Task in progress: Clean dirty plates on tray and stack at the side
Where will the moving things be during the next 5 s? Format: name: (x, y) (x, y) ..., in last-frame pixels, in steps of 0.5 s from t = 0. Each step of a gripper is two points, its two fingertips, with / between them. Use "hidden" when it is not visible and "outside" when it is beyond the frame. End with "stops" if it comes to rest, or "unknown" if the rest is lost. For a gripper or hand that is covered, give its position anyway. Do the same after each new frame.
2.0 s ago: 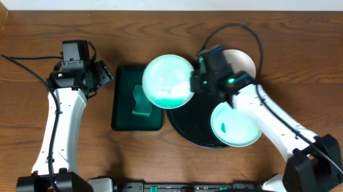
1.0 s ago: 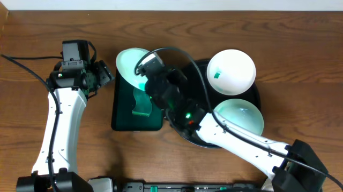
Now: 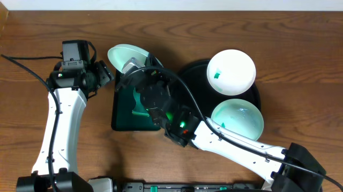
mint green plate: (134, 61) (137, 59) (140, 55) (147, 72) (194, 62) (241, 51) (279, 47) (280, 63) (280, 80) (280, 83) (280, 83)
robot's right gripper: (151, 56)/(151, 56) (152, 55)/(152, 55) (155, 52)/(155, 52) (170, 64)/(170, 64) (189, 57)/(189, 57) (261, 41)/(261, 41) (318, 61)/(318, 61) (308, 89)/(308, 89) (295, 97)/(299, 100) (292, 84)/(303, 92) (261, 97)/(277, 101)

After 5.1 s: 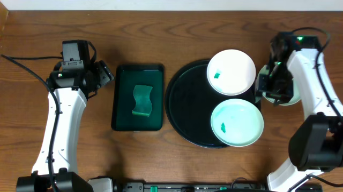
mint green plate: (237, 123) (237, 123) (238, 123) (236, 122) (233, 121) (229, 120) (227, 120) (227, 120) (227, 120) (224, 119) (220, 117)
robot's right gripper: (257, 102)/(272, 105) (248, 123)/(262, 125) (253, 128)/(253, 128) (248, 117)/(258, 119) (260, 122)/(277, 126) (262, 131)/(262, 131) (233, 121)/(235, 121) (248, 113)/(257, 115) (247, 128)/(250, 129) (241, 129)/(248, 131) (247, 131)/(253, 132)

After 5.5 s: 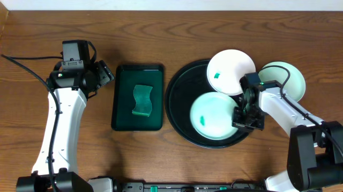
mint green plate: (215, 116) (209, 113) (202, 110) (196, 108) stops
robot's left gripper: (86, 84)/(105, 73) (86, 84)/(105, 73) (86, 84)/(105, 73) (86, 84)/(105, 73) (103, 90)/(121, 80) (130, 100)/(145, 98) (129, 103)/(145, 101) (132, 103)/(144, 101) (134, 99)/(145, 97) (139, 100)/(148, 99) (142, 100)/(143, 100)
robot's right gripper: (239, 129)/(239, 129) (220, 117)/(225, 118) (218, 104)/(222, 105) stops

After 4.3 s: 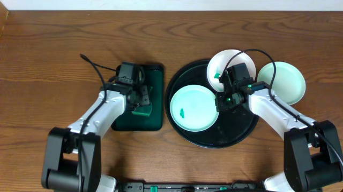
mint green plate: (195, 108) (195, 108) (195, 108) (195, 108) (200, 109) stops
green sponge: (143, 100) (143, 100) (140, 99) (135, 102) (133, 103) (135, 103) (138, 103) (138, 102) (139, 101) (139, 96) (138, 88)
robot's left gripper: (137, 100)/(147, 98) (142, 100)/(144, 100) (139, 97)/(140, 97) (131, 100)/(132, 100) (130, 100)/(132, 100) (132, 100)/(134, 100) (137, 100)/(138, 100) (137, 99)/(138, 99) (137, 98)/(138, 98) (138, 94)/(139, 94) (137, 81)/(138, 81)
robot's right gripper: (218, 105)/(219, 105) (218, 105)/(219, 105) (214, 104)/(222, 104) (218, 105)/(218, 105) (224, 106)/(224, 106) (227, 104)/(227, 104) (223, 107)/(228, 107) (222, 106)/(227, 106) (224, 105)/(224, 105) (224, 104)/(224, 104) (221, 103)/(226, 104)

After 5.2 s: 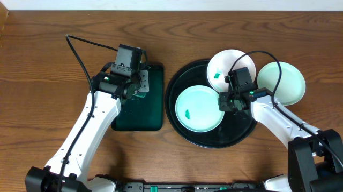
robot's left gripper: (137, 79)/(138, 78) (136, 81)/(138, 81) (139, 84)/(140, 84) (141, 84)/(142, 84) (141, 83)/(142, 83) (140, 85)/(142, 85) (140, 85)/(142, 85) (140, 85)/(142, 85) (141, 85)/(142, 85) (141, 83)/(142, 83) (142, 79)/(143, 79)
robot's right gripper: (222, 102)/(226, 103) (225, 105)/(225, 105) (230, 104)/(234, 105) (231, 105)/(231, 105) (230, 105)/(230, 105) (228, 105)/(228, 105) (224, 103)/(229, 103) (225, 104)/(228, 105) (225, 105)/(228, 105) (226, 107)/(226, 107) (223, 106)/(230, 107)

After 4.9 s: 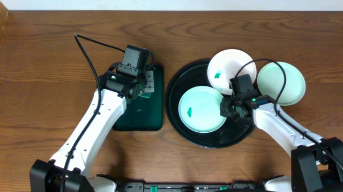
green sponge: (145, 84) (145, 84) (145, 85) (152, 89) (182, 97) (190, 102) (191, 103) (191, 104) (196, 102) (204, 98) (195, 105)
robot's left gripper: (142, 79)/(143, 79) (142, 79)/(143, 79) (142, 80)/(143, 80) (146, 76)/(147, 76) (185, 94)/(186, 94) (188, 99)/(190, 99) (189, 102)/(190, 102) (191, 102)/(192, 102) (196, 102)/(197, 102) (204, 95)/(205, 95) (192, 103)/(193, 103)

